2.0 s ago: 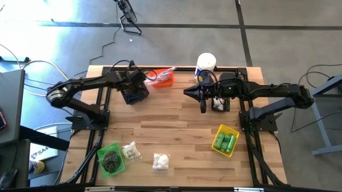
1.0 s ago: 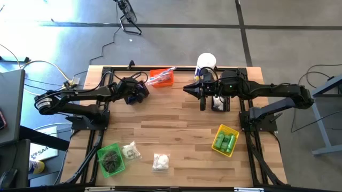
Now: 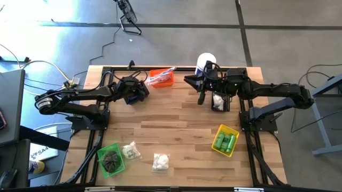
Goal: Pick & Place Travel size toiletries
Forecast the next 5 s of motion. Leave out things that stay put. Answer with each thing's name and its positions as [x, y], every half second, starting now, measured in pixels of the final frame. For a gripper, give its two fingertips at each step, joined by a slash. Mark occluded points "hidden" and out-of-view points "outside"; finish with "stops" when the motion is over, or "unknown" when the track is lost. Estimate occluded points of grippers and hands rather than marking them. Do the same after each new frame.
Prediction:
robot's left gripper: [141, 85]/[144, 87] [151, 87]/[153, 89] [155, 101]/[156, 103] [155, 110]/[156, 113] [153, 123]/[154, 126] [154, 122]/[155, 125] [147, 133]/[147, 133] [139, 138]/[139, 138] [134, 144]/[134, 144] stops
robot's right gripper: [184, 79]/[185, 78] [185, 74]/[185, 72] [186, 70]/[186, 69] [184, 73]/[185, 71] [175, 92]/[175, 91] [173, 100]/[173, 99] [174, 104]/[174, 102] [174, 100]/[174, 99] [174, 100]/[174, 99] [174, 106]/[174, 105] [175, 113]/[175, 111]

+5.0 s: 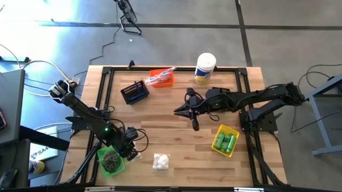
clear bag of floss picks: [131, 152] [132, 151] [132, 151] [132, 152] [132, 152] [131, 151] [131, 148] [136, 140] [143, 127] [142, 105] [145, 102]
robot's left gripper: [135, 146]/[135, 146] [131, 145]/[134, 150] [132, 143]/[136, 150] [127, 144]/[131, 151] [127, 144]/[131, 151] [129, 147]/[133, 153] [130, 149]/[130, 151] [134, 144]/[134, 145] [140, 125]/[141, 126] [139, 103]/[140, 104] [143, 101]/[144, 102]
robot's right gripper: [175, 113]/[175, 111] [175, 113]/[175, 111] [175, 112]/[174, 111] [174, 109]/[174, 108] [174, 109]/[174, 108] [174, 109]/[174, 107] [174, 109]/[174, 107] [175, 109]/[175, 107] [182, 105]/[182, 104] [181, 104]/[181, 102] [173, 101]/[173, 100]

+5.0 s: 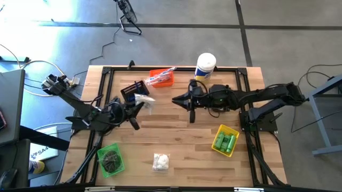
clear bag of floss picks: [145, 102] [155, 97] [163, 94] [166, 96] [168, 97] [168, 97] [168, 97] [169, 94] [175, 89] [184, 82] [190, 83]
robot's left gripper: [143, 101]/[144, 102] [157, 96]/[157, 97] [162, 91]/[163, 92] [165, 94]/[166, 96] [166, 95]/[166, 96] [166, 95]/[166, 96] [165, 94]/[167, 98] [161, 93]/[164, 100] [152, 91]/[154, 98] [144, 94]/[147, 101] [145, 99]/[147, 105]
robot's right gripper: [173, 101]/[173, 100] [172, 102]/[173, 95] [170, 106]/[173, 96] [169, 101]/[172, 92] [169, 100]/[171, 94] [170, 97]/[170, 96] [170, 97]/[170, 96] [170, 97]/[171, 96] [181, 87]/[181, 87] [187, 82]/[187, 81] [193, 84]/[194, 84]

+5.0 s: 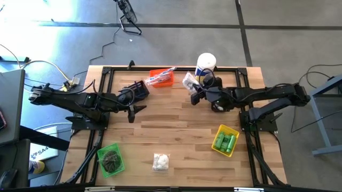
clear bag of floss picks: [190, 83] [203, 82] [215, 90] [218, 97] stops
robot's left gripper: [145, 99]/[147, 105] [141, 97]/[143, 104] [141, 96]/[143, 103] [141, 96]/[143, 103] [141, 96]/[143, 103] [141, 96]/[143, 103] [141, 96]/[143, 103] [141, 96]/[143, 103] [141, 96]/[143, 103] [143, 101]/[144, 108] [148, 117]/[148, 124]
robot's right gripper: [193, 84]/[194, 84] [204, 84]/[205, 84] [219, 92]/[219, 92] [224, 96]/[225, 96] [225, 96]/[229, 96] [217, 96]/[223, 95] [212, 95]/[216, 94] [193, 93]/[195, 92] [181, 92]/[182, 90] [180, 101]/[180, 99] [180, 112]/[181, 110]

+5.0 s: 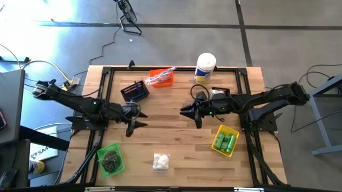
clear bag of cotton balls: [161, 162] [161, 162] [161, 162] [161, 162] [161, 162] [162, 162] [161, 161] [160, 158] [159, 147] [157, 130] [156, 108]
robot's left gripper: [148, 117]/[148, 124] [153, 133]/[153, 140] [158, 146]/[158, 154] [157, 148]/[158, 156] [156, 149]/[158, 156] [157, 153]/[159, 160] [157, 155]/[158, 159] [157, 156]/[157, 156] [153, 146]/[153, 146] [150, 126]/[150, 126] [149, 106]/[149, 106]
robot's right gripper: [180, 112]/[181, 110] [181, 116]/[181, 113] [183, 123]/[182, 120] [184, 126]/[183, 123] [184, 126]/[184, 123] [184, 126]/[184, 123] [184, 126]/[184, 123] [184, 126]/[184, 123] [189, 124]/[188, 121] [194, 118]/[193, 115] [192, 104]/[192, 101]

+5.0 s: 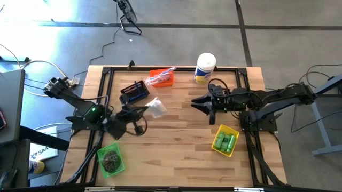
clear bag of cotton balls: [156, 108] [167, 91] [169, 82] [170, 82] [170, 82] [170, 82] [170, 82] [170, 82] [170, 82] [174, 80] [189, 72]
robot's left gripper: [149, 106]/[149, 106] [158, 89]/[158, 89] [161, 80]/[161, 80] [162, 80]/[162, 80] [161, 81]/[161, 81] [161, 81]/[161, 81] [161, 81]/[161, 81] [161, 81]/[161, 81] [161, 81]/[161, 81] [159, 76]/[162, 83] [150, 73]/[153, 80]
robot's right gripper: [192, 104]/[192, 101] [186, 102]/[187, 99] [184, 94]/[186, 91] [179, 97]/[180, 93] [170, 100]/[173, 90] [168, 95]/[171, 87] [169, 93]/[170, 89] [170, 91]/[170, 90] [170, 91]/[170, 90] [171, 89]/[171, 89] [194, 80]/[194, 80]

